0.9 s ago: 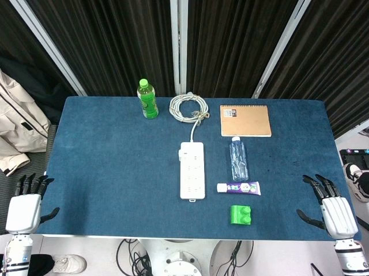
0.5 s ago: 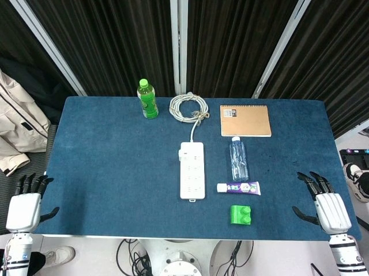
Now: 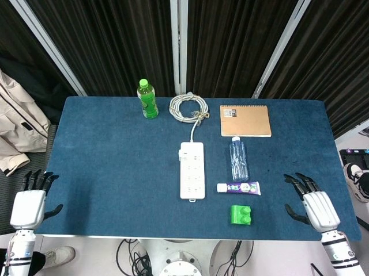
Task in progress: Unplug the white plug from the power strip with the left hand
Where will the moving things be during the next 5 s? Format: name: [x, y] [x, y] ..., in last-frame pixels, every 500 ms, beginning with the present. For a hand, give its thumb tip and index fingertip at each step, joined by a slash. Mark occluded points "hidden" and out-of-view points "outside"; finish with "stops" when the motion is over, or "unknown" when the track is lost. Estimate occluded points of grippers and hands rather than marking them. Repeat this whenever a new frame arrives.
white plug: [184, 155] [184, 155] [184, 155] [184, 155] [184, 154] [184, 153] [184, 152] [182, 150] [168, 143] [140, 144] [134, 145]
left robot hand: [62, 205]/[59, 176] [107, 183]/[114, 155] [145, 178]/[159, 153] [173, 173]/[190, 151] [181, 168]/[194, 150] [186, 162]/[193, 150] [188, 159]/[193, 150] [187, 157]/[191, 148] [171, 150]/[175, 141] [145, 156]/[153, 133] [92, 157]/[91, 126]
right robot hand: [285, 205]/[285, 180] [240, 203]/[224, 184] [220, 205]/[202, 187] [207, 206]/[188, 189] [206, 206]/[188, 189] [205, 205]/[188, 188] [205, 205]/[188, 188] [205, 205]/[187, 188] [207, 204]/[190, 186] [216, 200]/[200, 178] [260, 190]/[251, 163]

